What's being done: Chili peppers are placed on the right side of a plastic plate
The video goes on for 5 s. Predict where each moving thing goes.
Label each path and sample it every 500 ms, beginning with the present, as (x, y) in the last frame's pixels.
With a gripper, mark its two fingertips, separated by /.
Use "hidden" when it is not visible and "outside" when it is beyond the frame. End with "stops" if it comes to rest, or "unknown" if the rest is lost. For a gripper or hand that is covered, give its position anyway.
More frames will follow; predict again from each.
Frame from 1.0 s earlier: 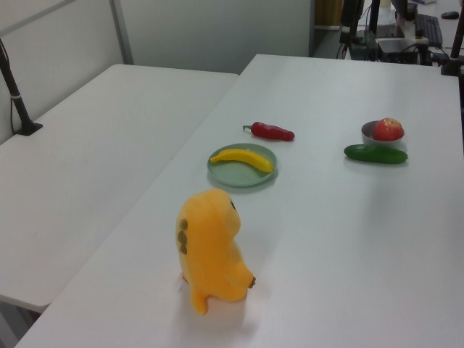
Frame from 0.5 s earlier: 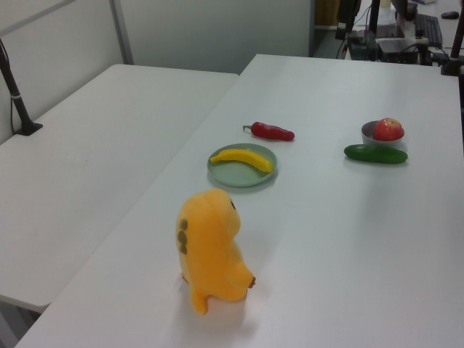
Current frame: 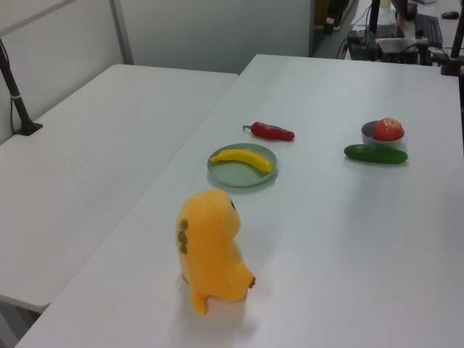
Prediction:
red chili pepper: (270, 131) (270, 131) (270, 131) (270, 131) (270, 131) (270, 131) (271, 130) (271, 129) (271, 121) (270, 98) (275, 74)
gripper: (334, 27)/(327, 34) (322, 33)/(313, 41) (293, 47)/(281, 56) (279, 77)/(267, 87) (276, 100)/(264, 111) (275, 115)/(264, 127) (273, 124)/(266, 133) (271, 126)/(266, 132) (270, 122)/(265, 127) (270, 94)/(264, 100) (274, 70)/(269, 75)

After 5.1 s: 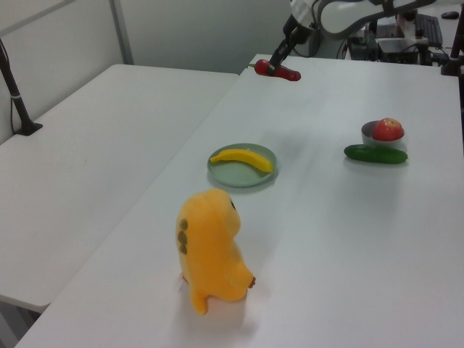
red chili pepper: (276, 70) (271, 78) (272, 103) (270, 123) (267, 134) (265, 139) stops
gripper: (275, 68)/(270, 73) (269, 76)/(265, 81) (270, 100)/(266, 106) (269, 121)/(265, 127) (266, 131)/(262, 138) (263, 135)/(260, 141) (266, 129)/(259, 142) (263, 115)/(254, 128) (295, 75)/(284, 86) (351, 42)/(337, 51) (356, 49)/(345, 58)

